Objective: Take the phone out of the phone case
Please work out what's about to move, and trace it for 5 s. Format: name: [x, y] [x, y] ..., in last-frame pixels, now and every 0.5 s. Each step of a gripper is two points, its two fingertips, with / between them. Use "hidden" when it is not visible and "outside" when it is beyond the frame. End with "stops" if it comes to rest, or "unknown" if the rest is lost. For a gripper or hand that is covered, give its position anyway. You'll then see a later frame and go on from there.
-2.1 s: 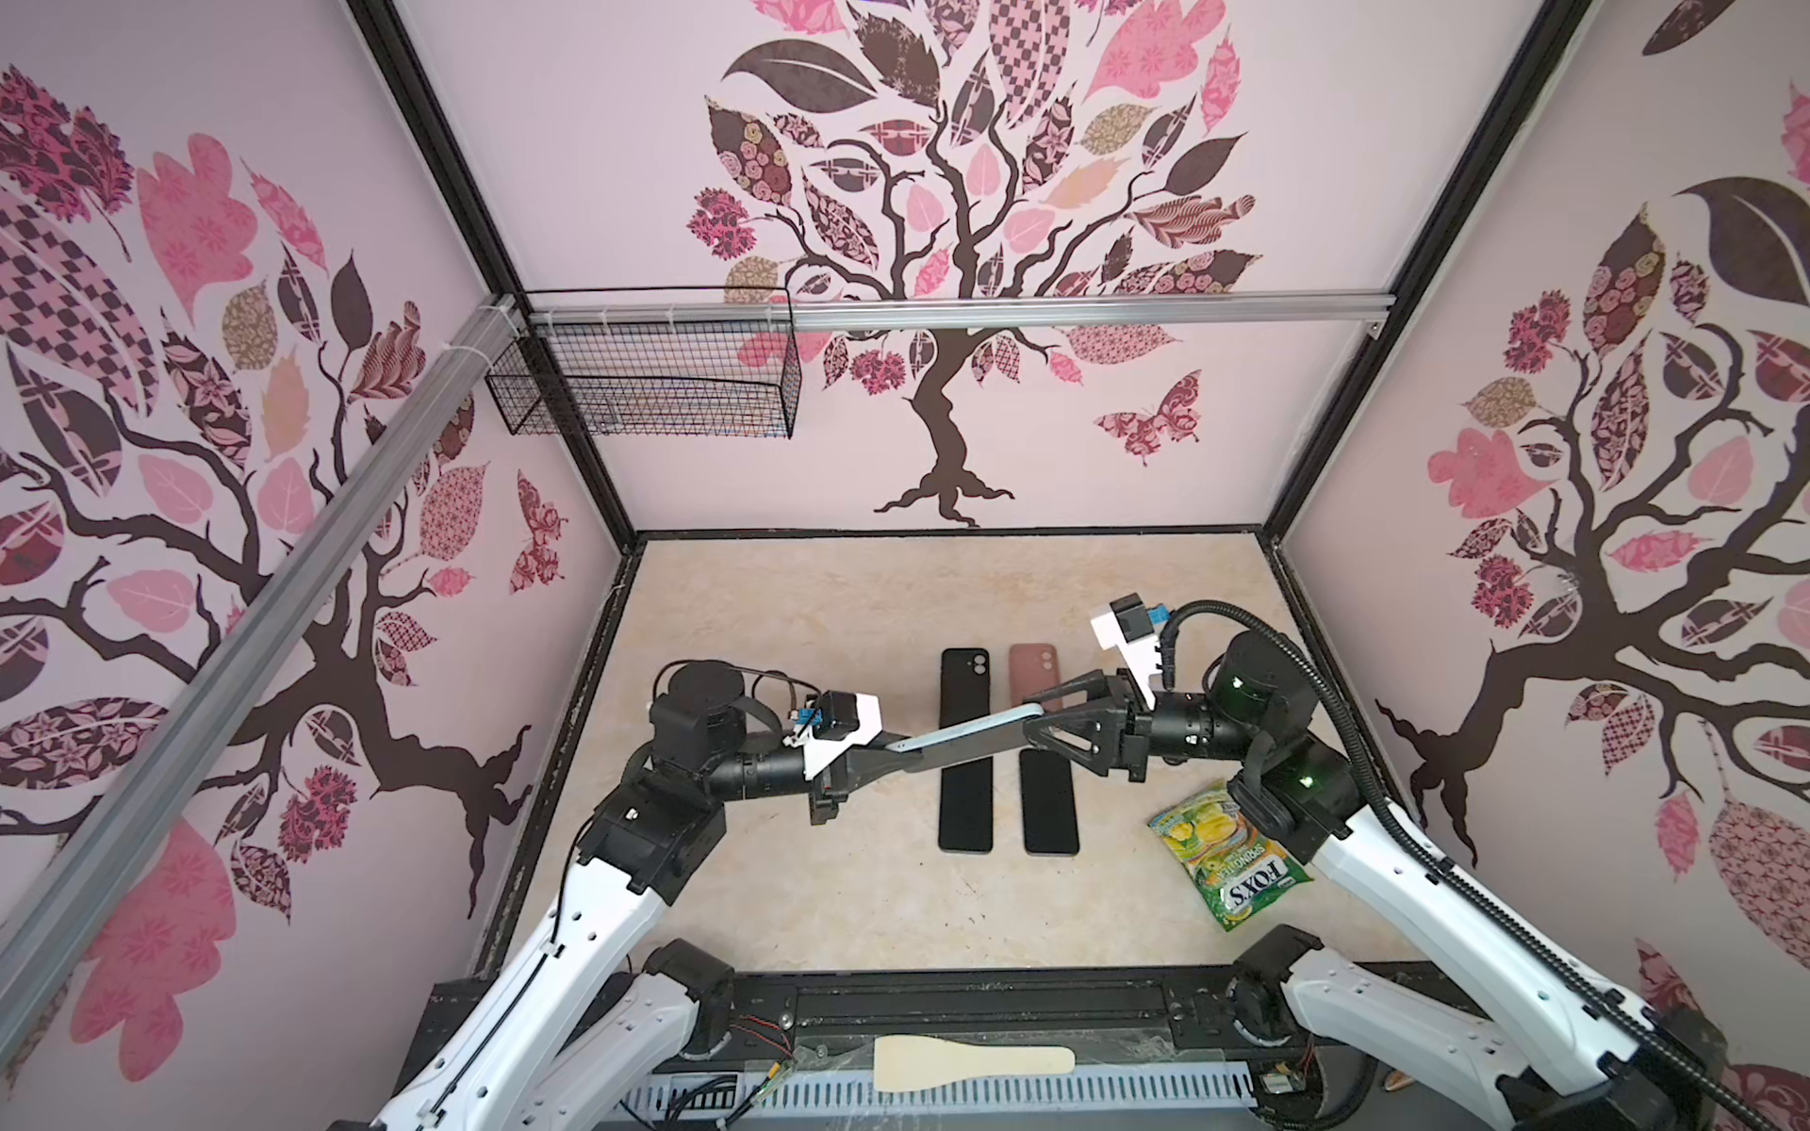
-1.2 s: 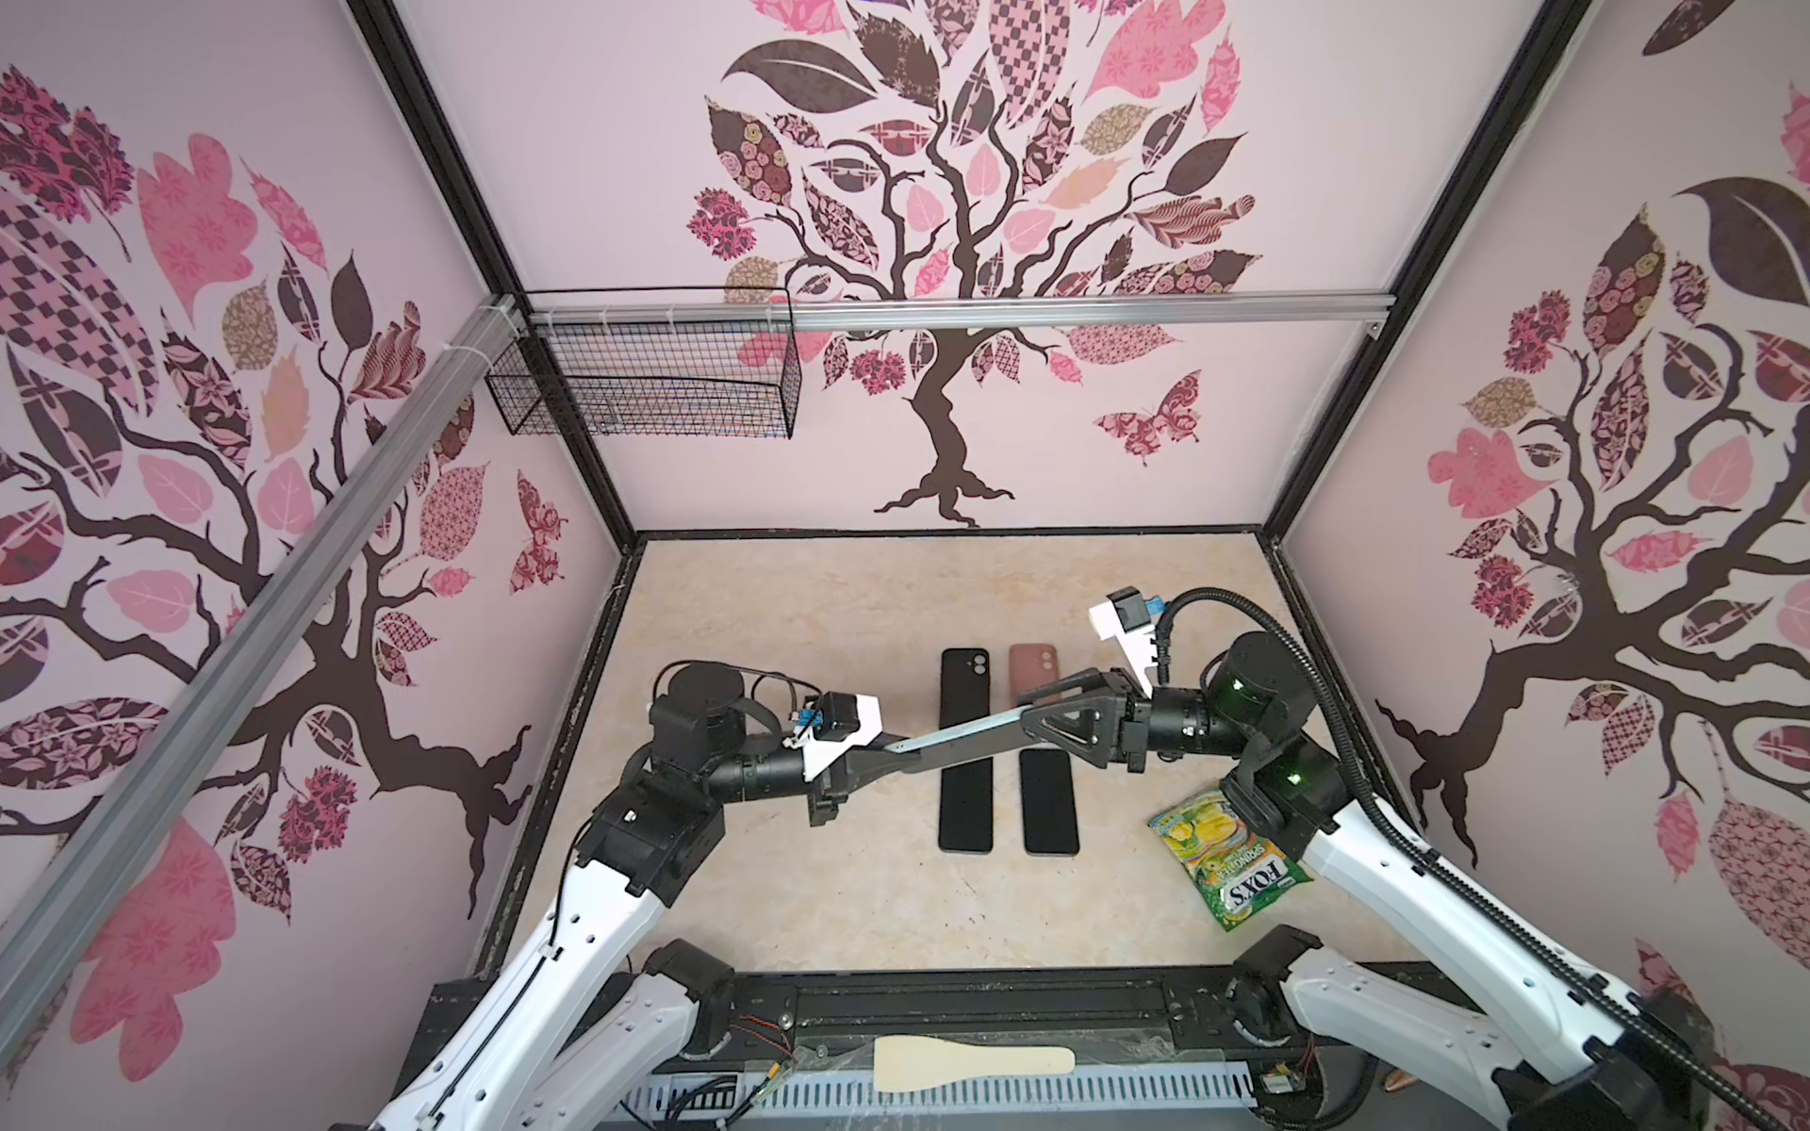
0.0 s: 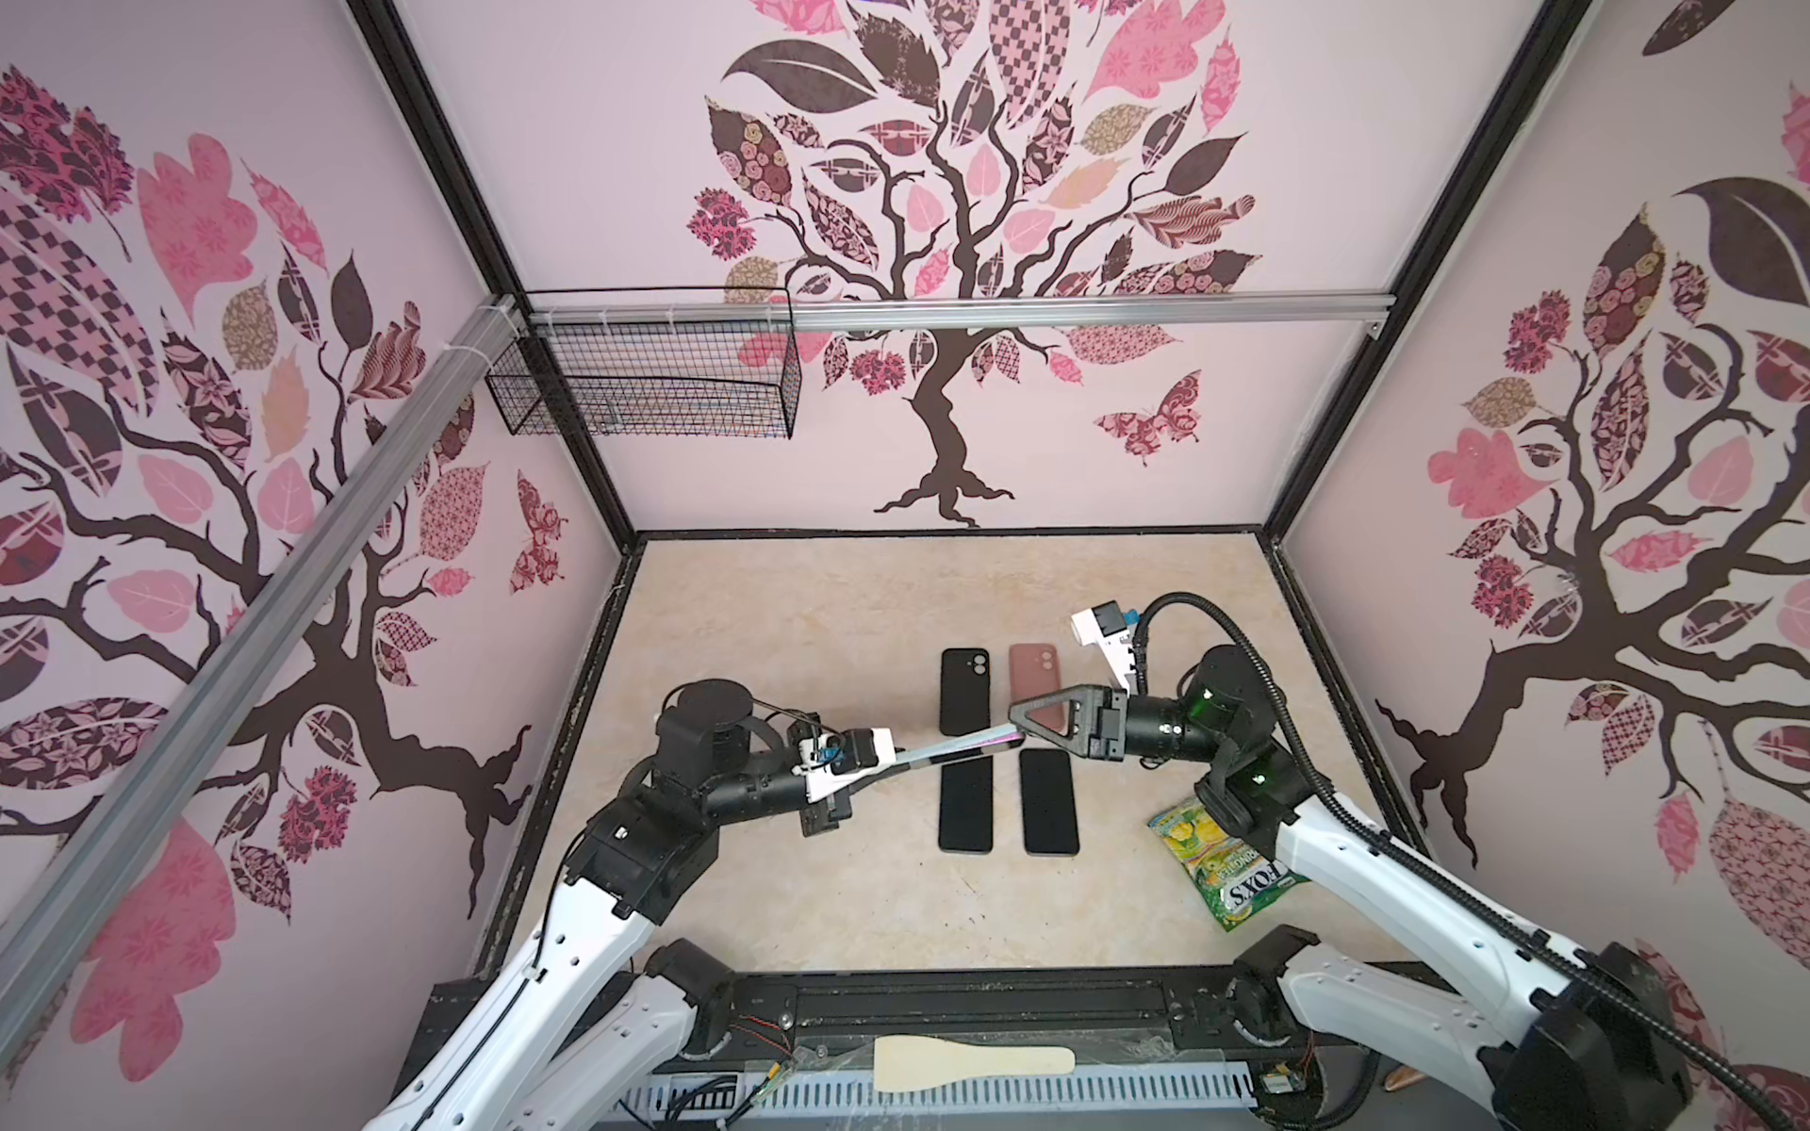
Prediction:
phone with black screen and purple edge: [947, 752] [941, 722] [922, 656] [918, 631] [924, 615] [933, 608] [940, 612] [943, 615] [957, 633] [987, 673] [1004, 695]
light blue phone case: [947, 746] [941, 720] [922, 656] [918, 631] [924, 615] [933, 608] [940, 612] [943, 615] [957, 632] [989, 671] [1007, 692]
robot's left gripper: [905, 755]/[907, 763] [893, 742]/[896, 750] [886, 687]/[891, 690] [884, 664]/[887, 665] [886, 647]/[888, 647] [900, 651]/[901, 651] [905, 653]/[906, 654] [911, 657]/[913, 657] [892, 647]/[910, 659] [871, 620]/[919, 673] [905, 641]/[937, 722]
robot's right gripper: [1010, 713]/[1009, 712] [1066, 658]/[1087, 651] [1027, 709]/[1053, 696] [1019, 712]/[1031, 694] [997, 723]/[996, 696] [951, 685]/[938, 664] [927, 675]/[920, 667] [924, 669]/[921, 665] [932, 684]/[932, 681] [975, 724]/[978, 716] [1002, 734]/[1005, 725]

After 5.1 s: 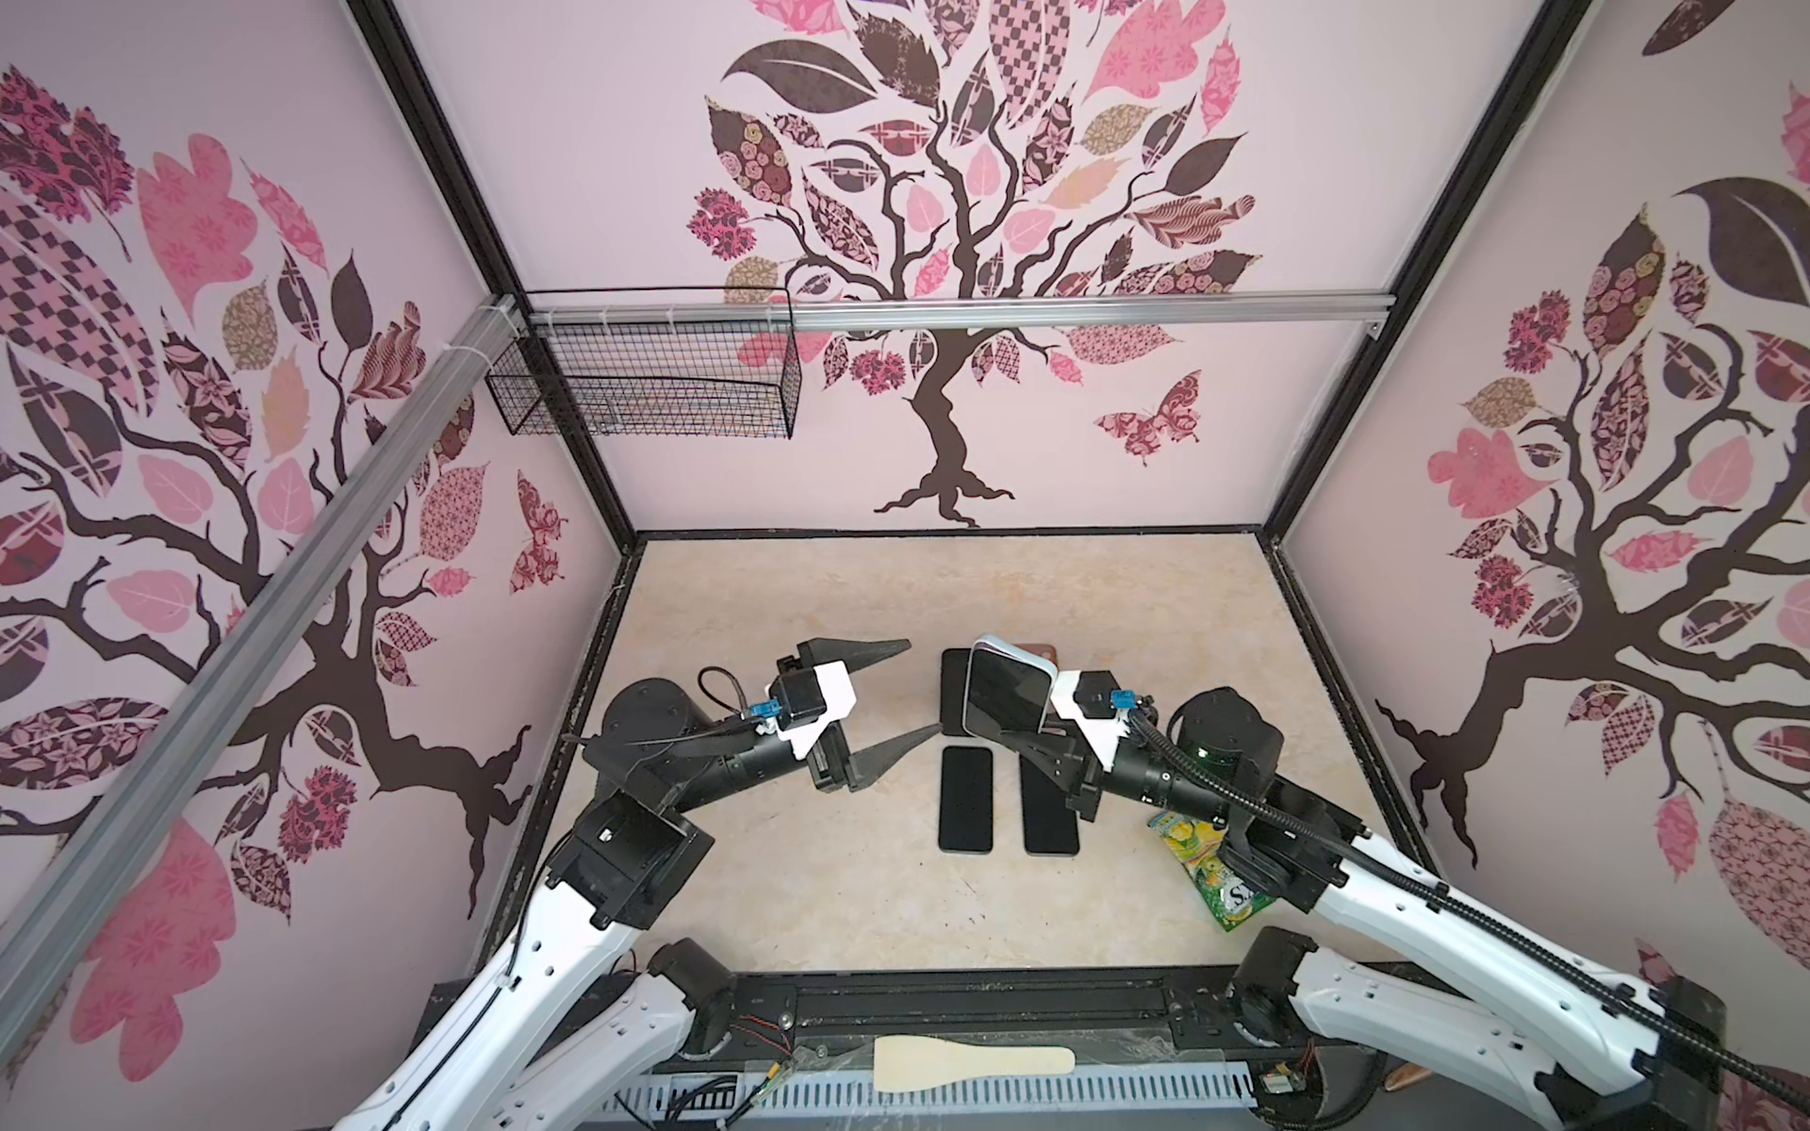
phone with black screen and purple edge: [1007, 698] [1004, 706] [996, 716] [993, 721] [993, 722] [993, 725] [996, 729] [999, 731] [1000, 735] [999, 751] [1003, 765]
light blue phone case: [1010, 696] [1006, 703] [999, 712] [995, 717] [995, 719] [996, 722] [999, 724] [1002, 725] [1003, 728] [1002, 741] [1007, 754]
robot's left gripper: [912, 646]/[941, 724] [965, 676]/[984, 739] [966, 678]/[981, 729] [966, 676]/[982, 728] [962, 674]/[978, 720] [965, 674]/[980, 720] [972, 682]/[985, 722] [975, 679]/[990, 723] [978, 678]/[993, 727] [985, 691]/[997, 730] [993, 725]/[998, 760]
robot's right gripper: [1001, 735]/[1005, 725] [999, 740]/[1002, 731] [993, 756]/[996, 746] [993, 758]/[996, 748] [993, 760]/[995, 751] [993, 765]/[995, 756] [997, 772]/[998, 763] [999, 775]/[1001, 766] [1000, 777]/[1002, 768] [1001, 784]/[1003, 774] [1005, 800]/[1005, 790]

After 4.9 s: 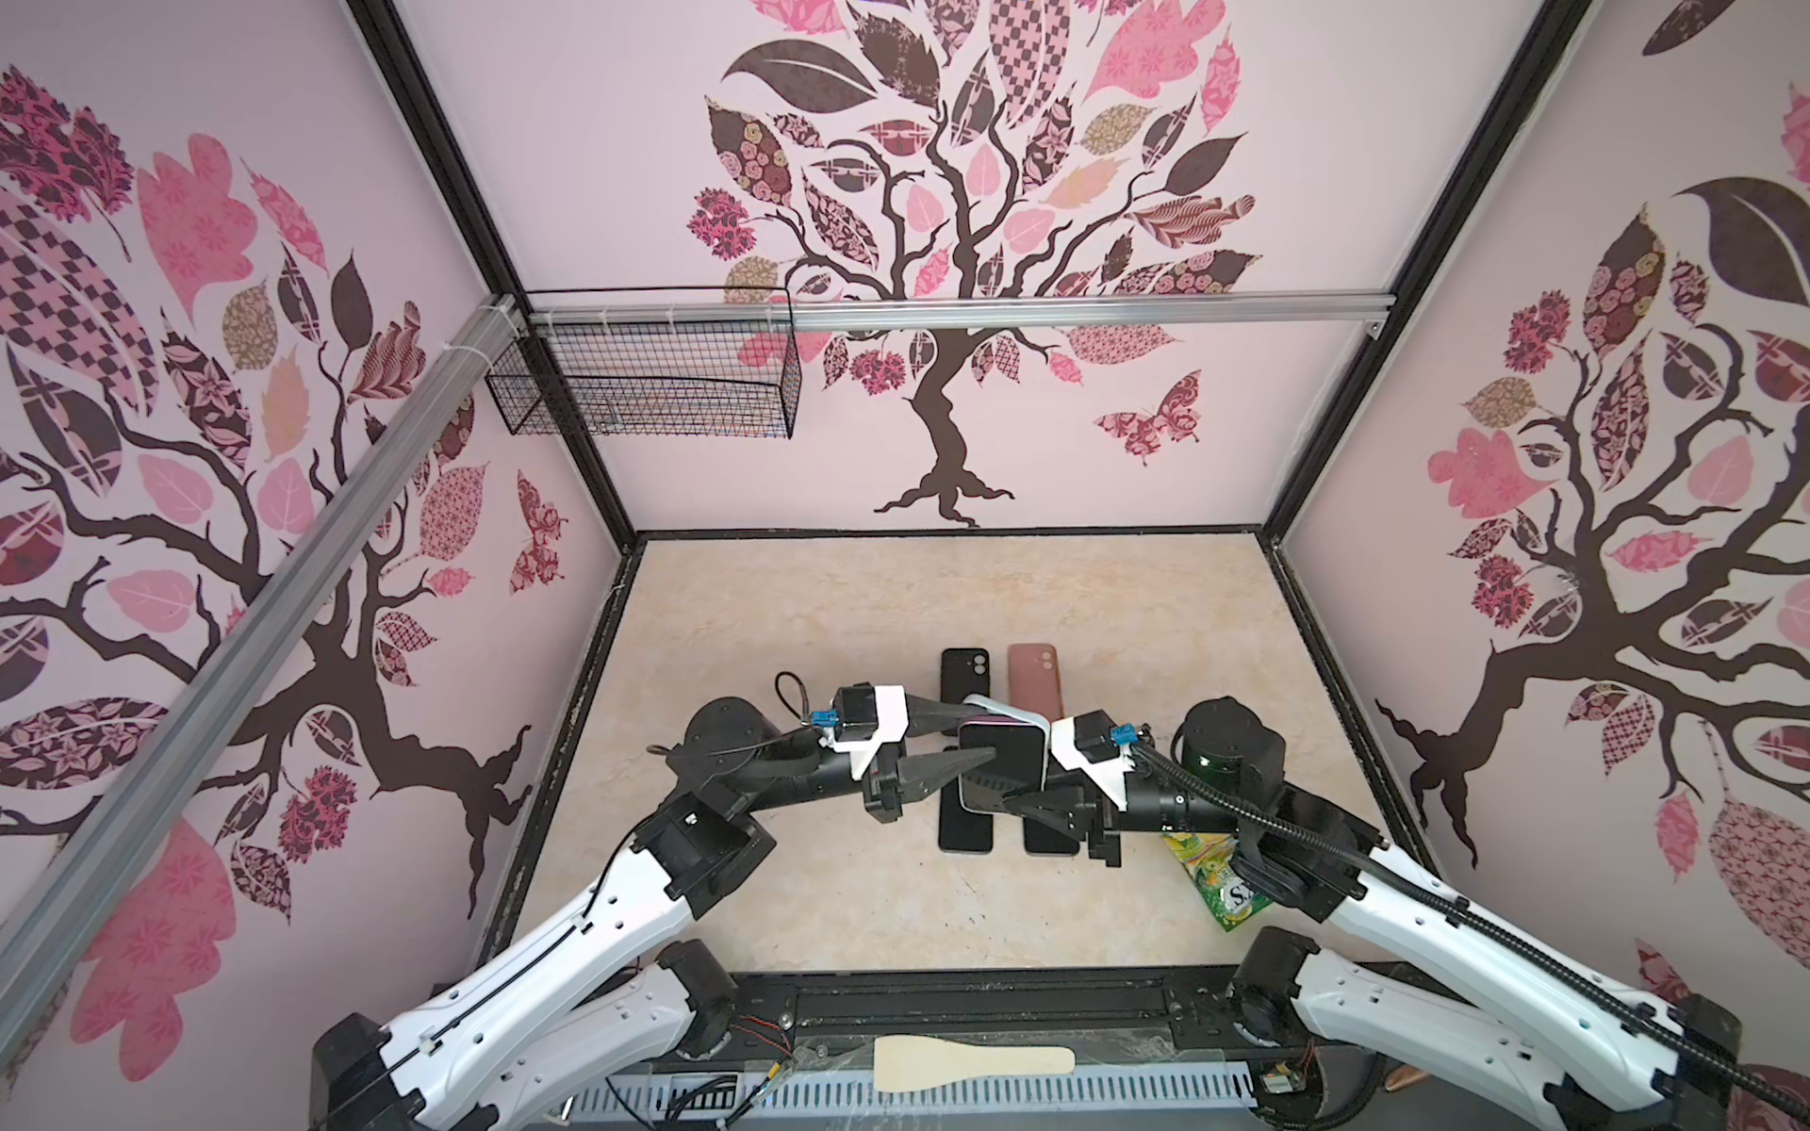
phone with black screen and purple edge: [1001, 766] [1013, 761] [1013, 769] [995, 778] [967, 782] [961, 796] [959, 804] [958, 808] [955, 811] stops
light blue phone case: [1004, 755] [1018, 749] [1018, 758] [999, 767] [969, 774] [961, 787] [959, 796] [958, 797] [955, 795] [958, 774] [972, 751]
robot's left gripper: [992, 721]/[998, 756] [1005, 747]/[1009, 780] [1004, 759]/[1005, 767] [987, 773]/[989, 780] [963, 789]/[964, 796] [959, 799]/[960, 806] [959, 804]/[959, 811] [954, 806]/[955, 813] [953, 808]/[953, 814] [959, 800]/[959, 808] [948, 784]/[949, 791]
robot's right gripper: [1005, 798]/[1005, 788] [1009, 789]/[1009, 778] [1008, 796]/[1008, 785] [1025, 796]/[1036, 729] [1011, 768]/[1029, 699] [994, 801]/[998, 748] [983, 787]/[990, 747] [980, 791]/[988, 754] [971, 790]/[973, 778] [992, 761]/[995, 754] [1008, 731]/[1013, 726]

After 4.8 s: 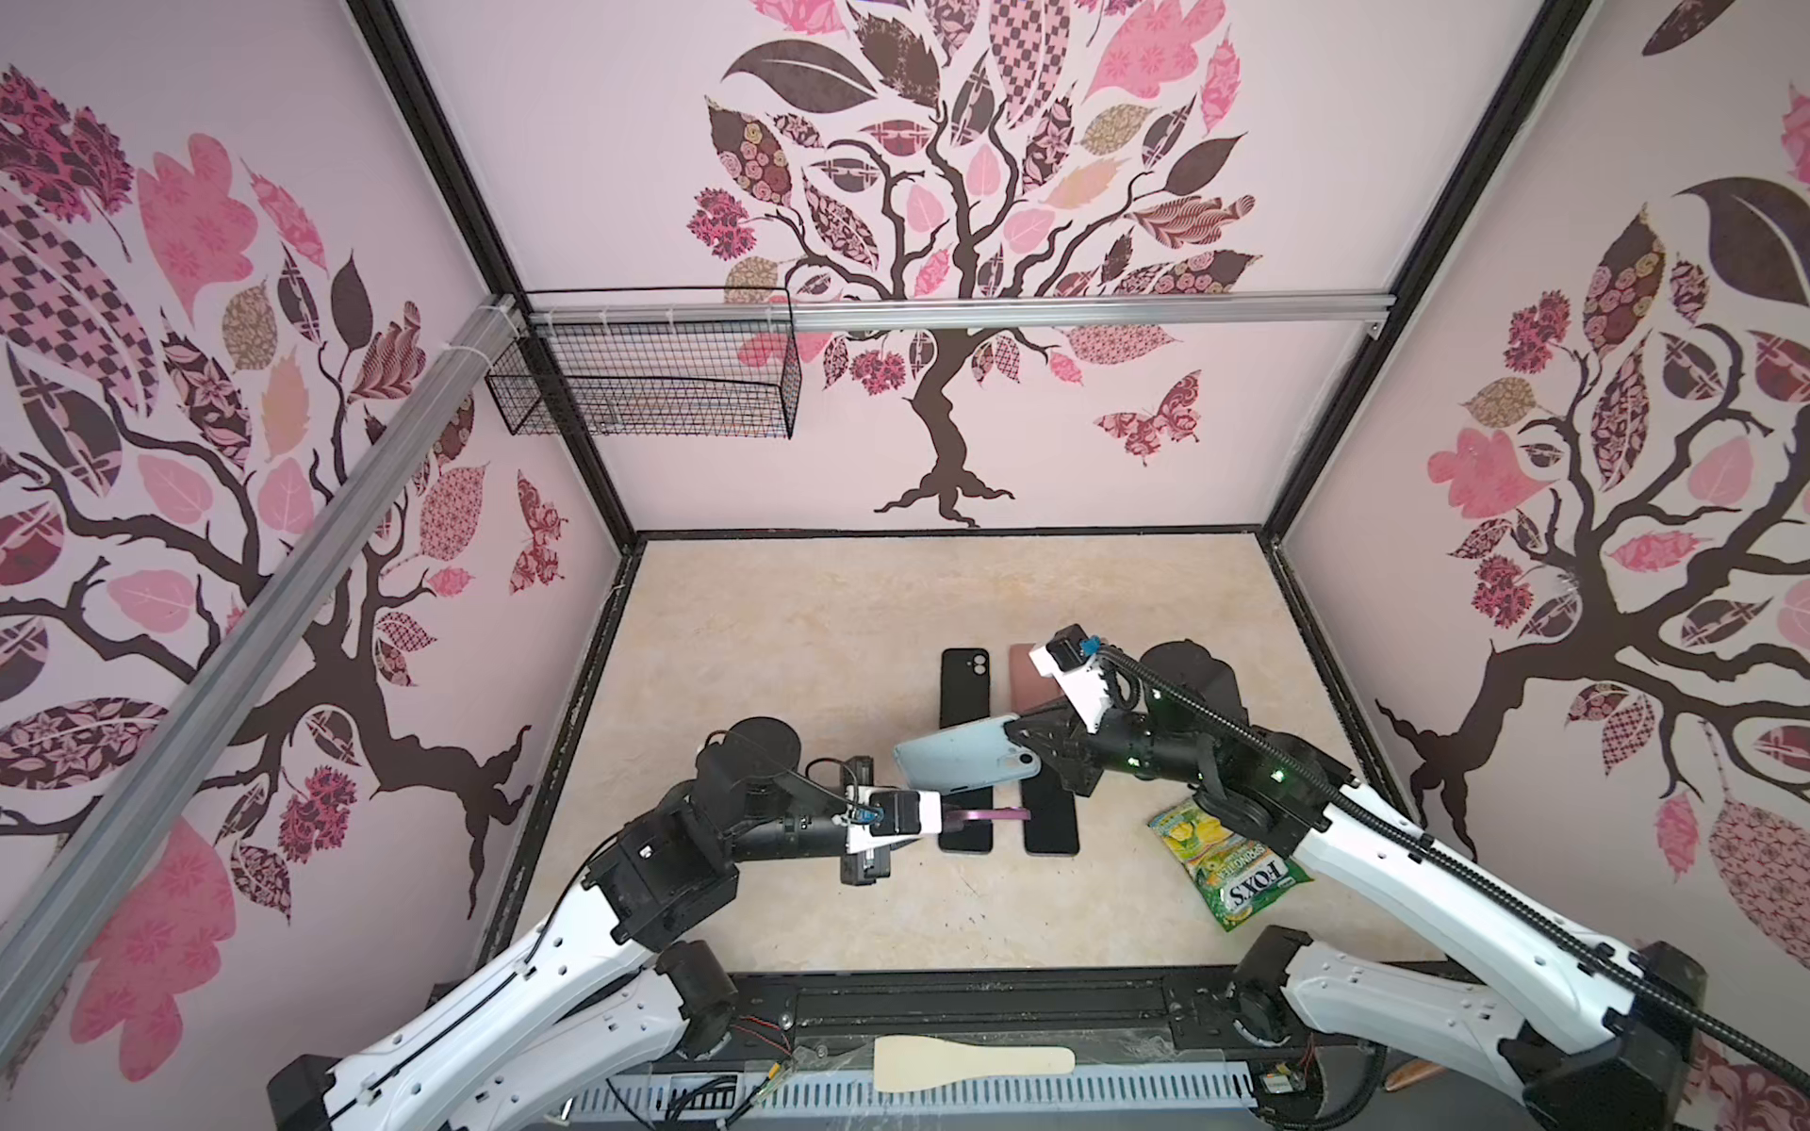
phone with black screen and purple edge: [959, 817] [918, 765] [896, 759] [881, 773] [872, 766] [876, 769] [882, 776] stops
robot's left gripper: [960, 813]/[960, 821] [921, 738]/[924, 743] [891, 737]/[894, 738] [873, 753]/[876, 752] [866, 745]/[870, 744] [868, 756]/[872, 755] [873, 765]/[877, 764] [881, 763]/[884, 762] [880, 760]/[888, 757] [869, 770]/[883, 763] [856, 773]/[875, 765]
robot's right gripper: [1006, 728]/[1010, 723] [1024, 721]/[1029, 717] [1022, 726]/[1028, 724] [1035, 738]/[1041, 737] [1029, 741]/[1035, 742] [1015, 766]/[1021, 767] [1001, 757]/[1006, 758] stops

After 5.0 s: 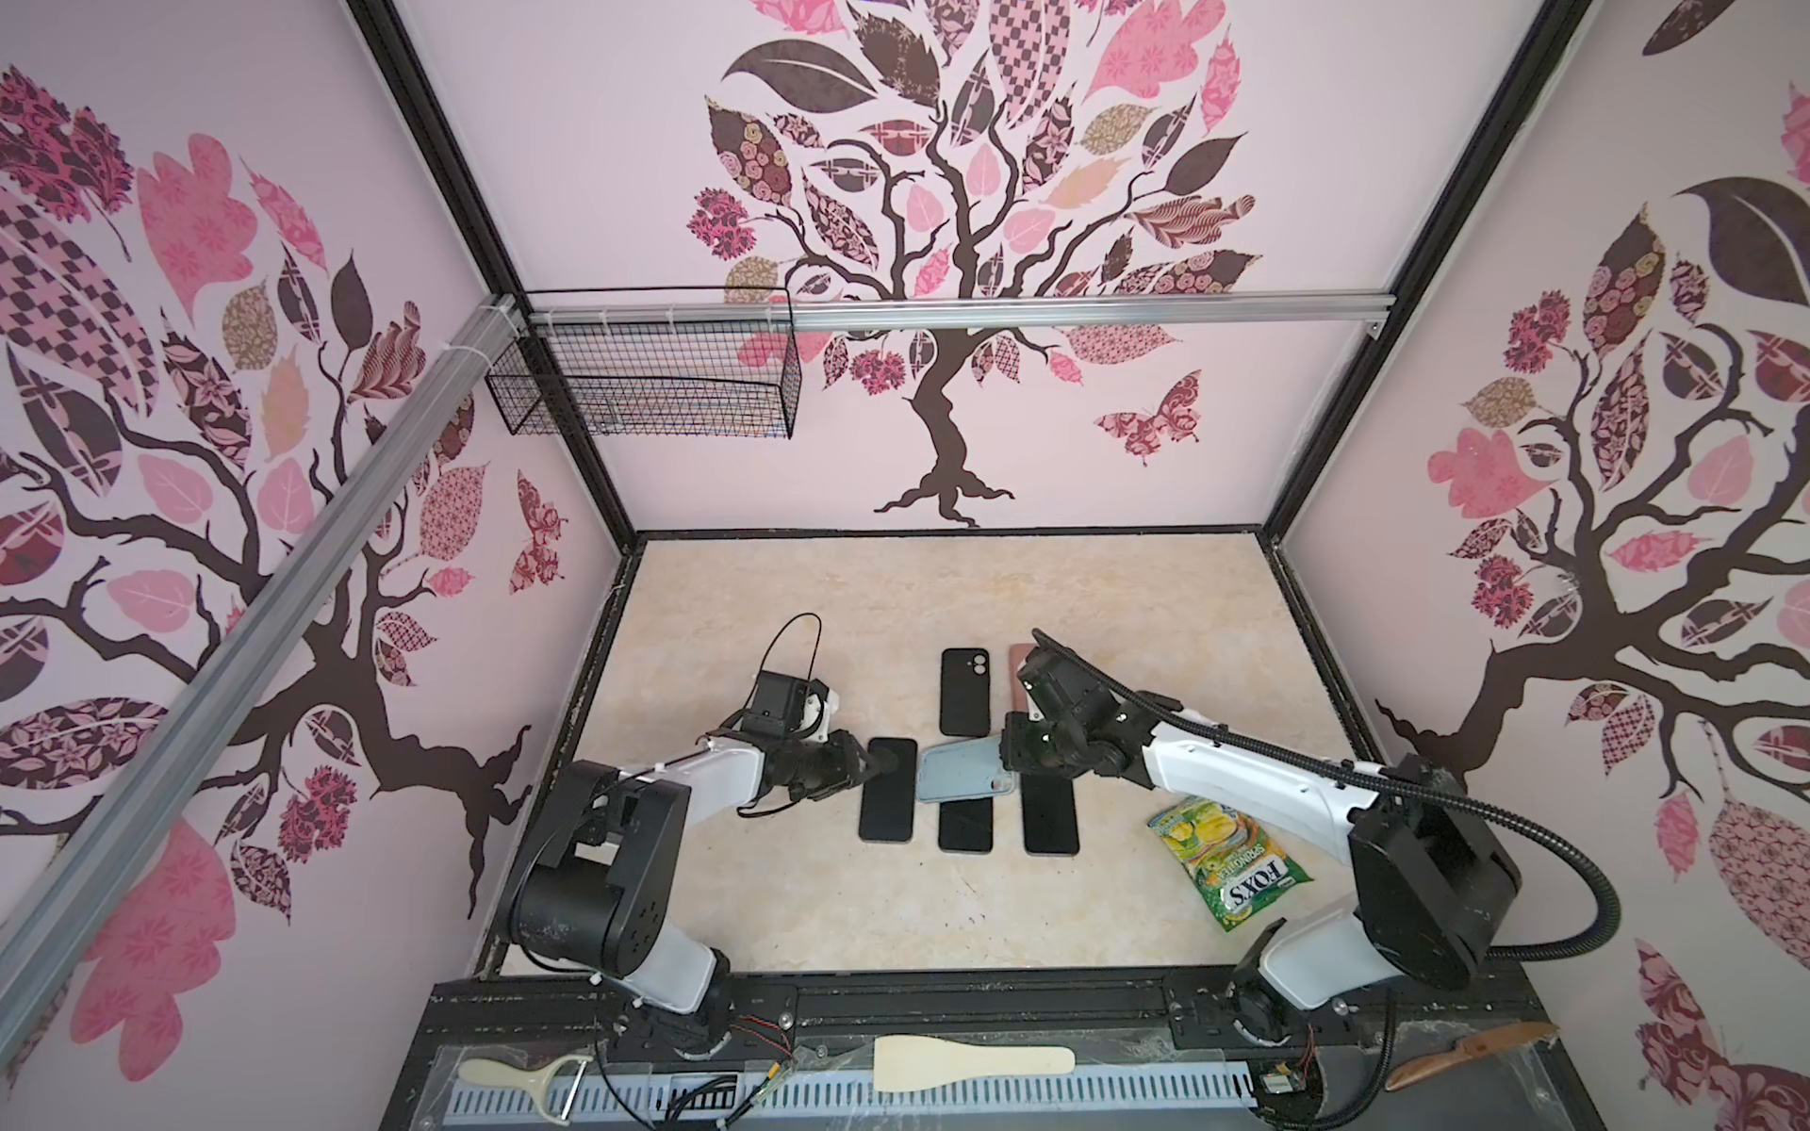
light blue phone case: [967, 769] [967, 762] [965, 775] [962, 803] [960, 791] [943, 745] [921, 716] [916, 701] [904, 679] stops
robot's left gripper: [858, 774]/[877, 766] [829, 725]/[855, 725] [901, 727]/[930, 754] [936, 744]/[954, 771] [948, 766]/[952, 773] [938, 741]/[939, 743] [901, 698]/[902, 699] [894, 687]/[895, 687] [881, 665]/[882, 664] [871, 670]/[872, 670] [865, 667]/[872, 665]
robot's right gripper: [1003, 749]/[1008, 749] [1003, 718]/[1008, 718] [1002, 736]/[1007, 733] [993, 762]/[996, 759] [993, 763]/[997, 760] [991, 743]/[1021, 723] [1018, 711]/[1074, 691] [1008, 694]/[1058, 677] [1000, 695]/[1044, 675] stops

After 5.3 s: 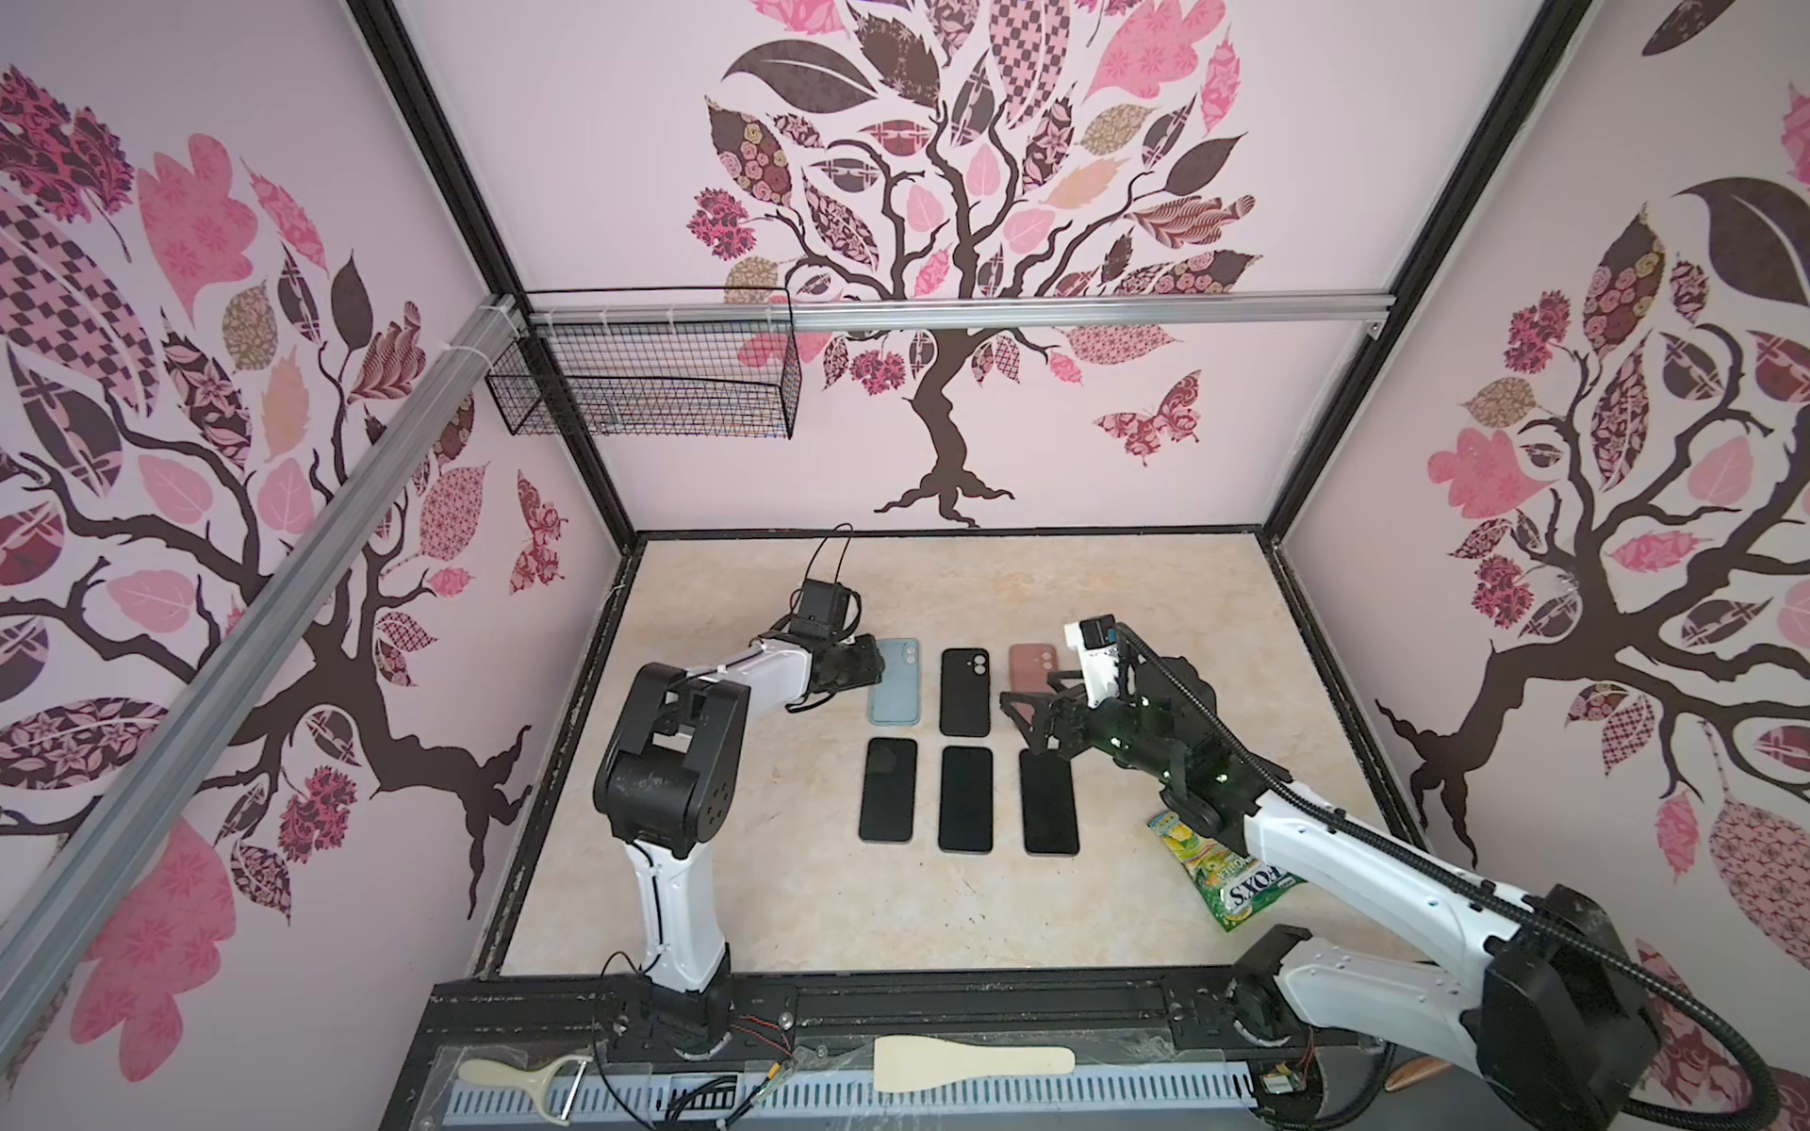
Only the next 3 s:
robot's left gripper: [857, 666]/[879, 660] [812, 661]/[870, 655] [703, 677]/[778, 665] [704, 686]/[777, 683] [692, 685]/[763, 679] [683, 689]/[752, 679] [703, 690]/[770, 689]
robot's right gripper: [1003, 696]/[1048, 677] [1067, 679]/[1134, 678] [1158, 646]/[1231, 664] [1160, 656]/[1235, 670] [1142, 673]/[1213, 682] [1134, 679]/[1205, 681] [1156, 681]/[1226, 687]

